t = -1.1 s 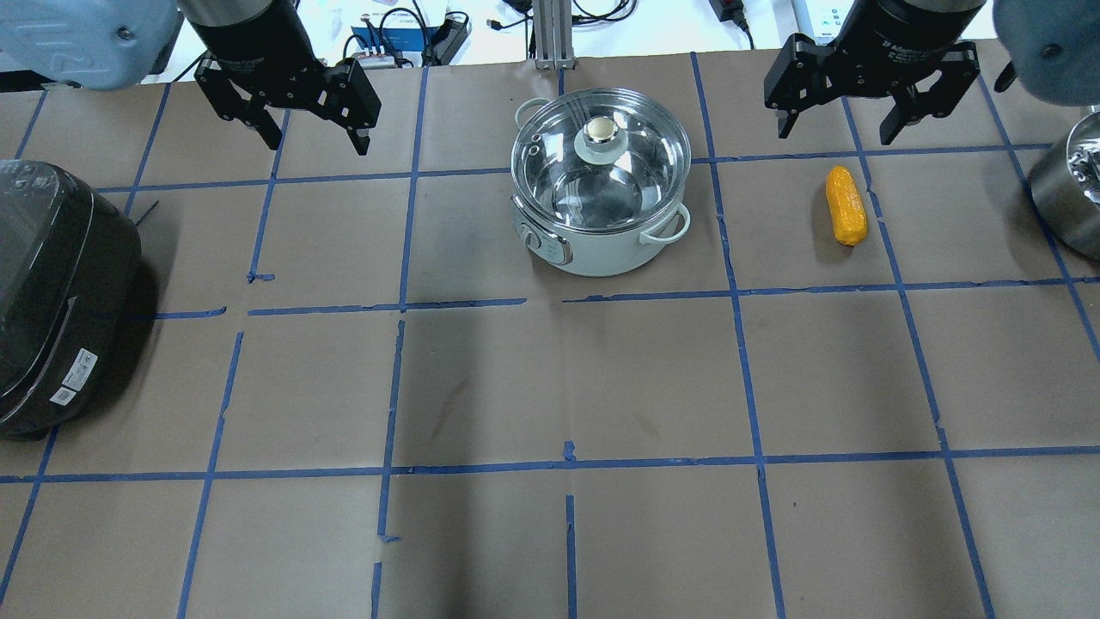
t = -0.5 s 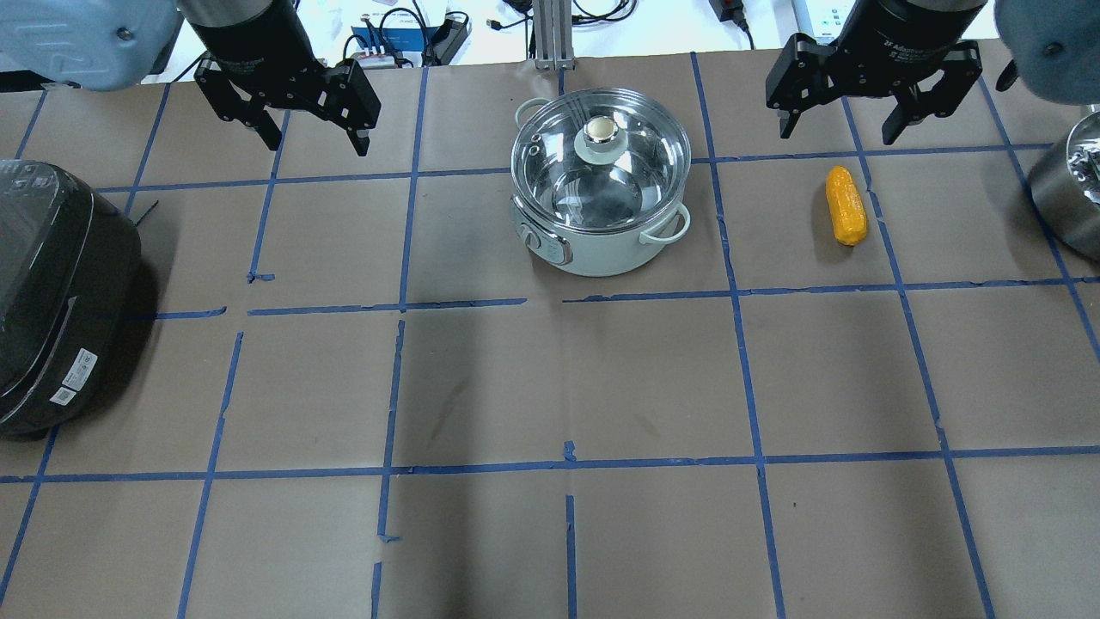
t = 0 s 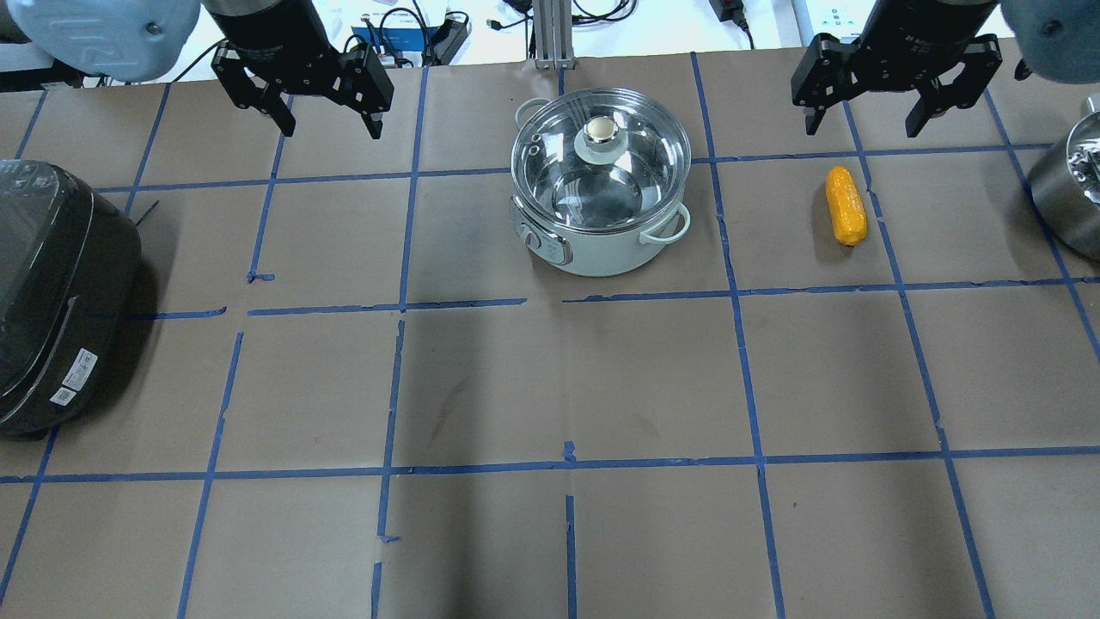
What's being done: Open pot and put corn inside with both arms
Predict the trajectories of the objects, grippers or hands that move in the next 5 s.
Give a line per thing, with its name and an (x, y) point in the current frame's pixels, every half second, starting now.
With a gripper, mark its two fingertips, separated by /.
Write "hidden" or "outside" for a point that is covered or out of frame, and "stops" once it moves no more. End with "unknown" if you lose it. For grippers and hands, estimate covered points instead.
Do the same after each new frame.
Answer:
glass pot lid: (600, 156) (600, 156) (600, 156) (603, 156) (606, 155) (579, 149) (492, 131) (408, 139) (351, 176) (338, 196) (335, 210)
yellow corn cob: (844, 205) (844, 205) (844, 205) (851, 195) (860, 183) (832, 167) (731, 141) (642, 145) (593, 178) stops
robot's left gripper: (298, 133)/(377, 135) (433, 83)/(507, 87) (546, 108)/(615, 111) (578, 131)/(644, 130) (584, 136)/(636, 136) (584, 122)/(620, 122) (482, 87)/(519, 88) (384, 113)/(419, 114) (321, 161)/(353, 164) (311, 182)/(340, 186) (314, 192)/(343, 196)
robot's right gripper: (811, 127)/(903, 130) (826, 137)/(897, 139) (816, 188)/(871, 190) (810, 209)/(857, 211) (825, 209)/(848, 210) (845, 158)/(871, 158) (753, 125)/(780, 123) (598, 140)/(624, 139) (581, 182)/(606, 180) (574, 148)/(637, 142) (669, 117)/(749, 115)

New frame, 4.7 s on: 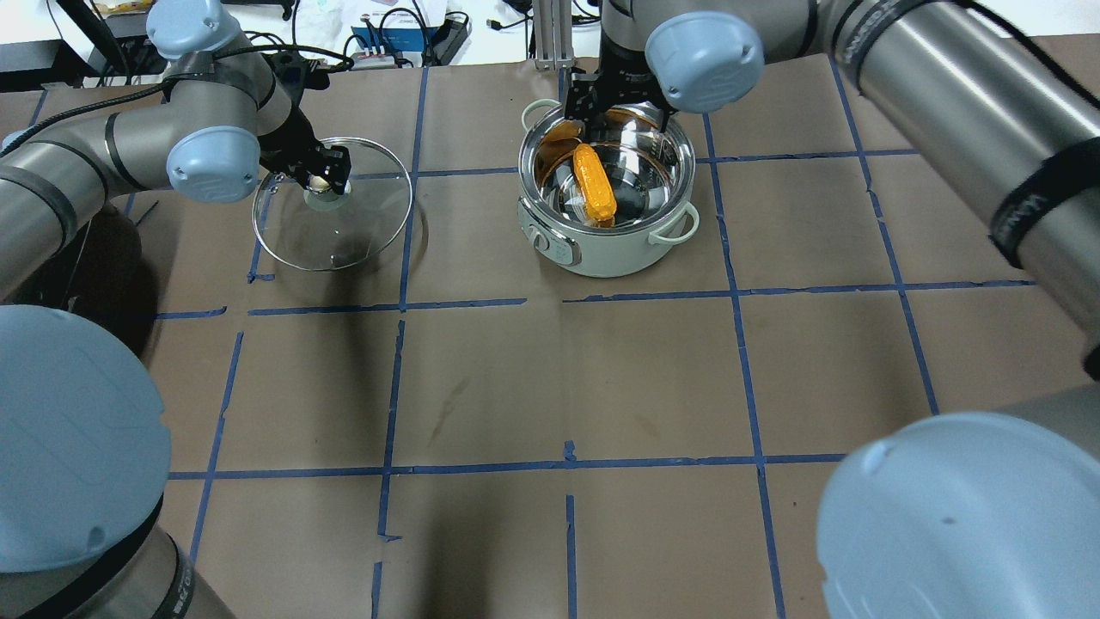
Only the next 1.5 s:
glass pot lid: (333, 203) (337, 213) (340, 223) (342, 230)
robot's left gripper: (312, 185)/(341, 189) (316, 199)/(345, 203) (297, 189)/(352, 195) (311, 166)/(379, 173)
robot's right gripper: (594, 134)/(661, 129) (700, 137)/(786, 136) (734, 185)/(827, 181) (734, 187)/(827, 182)

